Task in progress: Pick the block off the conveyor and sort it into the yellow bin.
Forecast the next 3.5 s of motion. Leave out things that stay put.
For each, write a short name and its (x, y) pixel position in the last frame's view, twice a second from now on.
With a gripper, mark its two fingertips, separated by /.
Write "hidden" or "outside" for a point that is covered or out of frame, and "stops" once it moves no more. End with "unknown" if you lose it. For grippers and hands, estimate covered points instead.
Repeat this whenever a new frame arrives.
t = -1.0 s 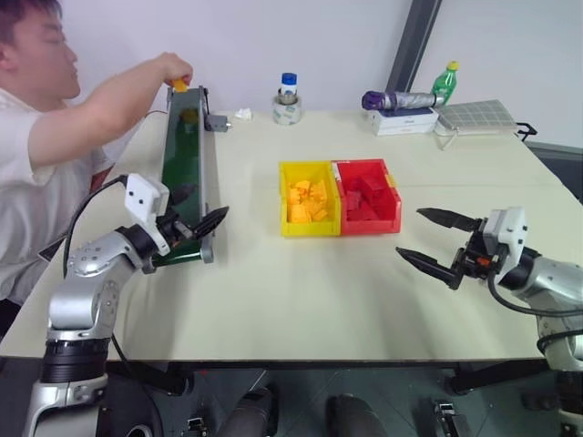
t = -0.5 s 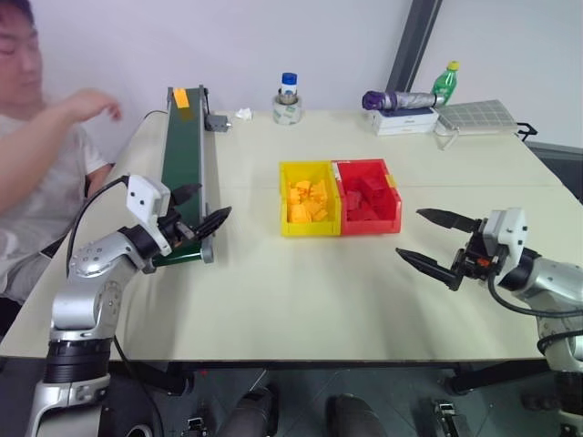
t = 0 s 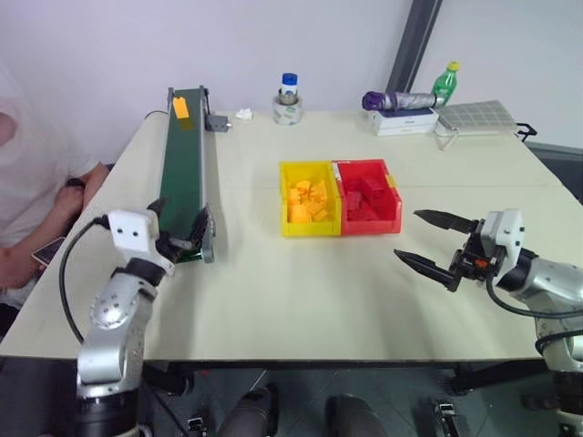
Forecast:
yellow-orange block: (180, 107) (179, 117) (180, 128) (178, 142) (176, 155) (178, 165) (182, 171) (204, 162)
left gripper: (166, 197)/(207, 206) (152, 202)/(198, 205) (148, 198)/(194, 198) (147, 184)/(191, 184) (145, 166)/(189, 166) (155, 162)/(189, 163) (168, 167)/(193, 168) (195, 156)/(217, 154)

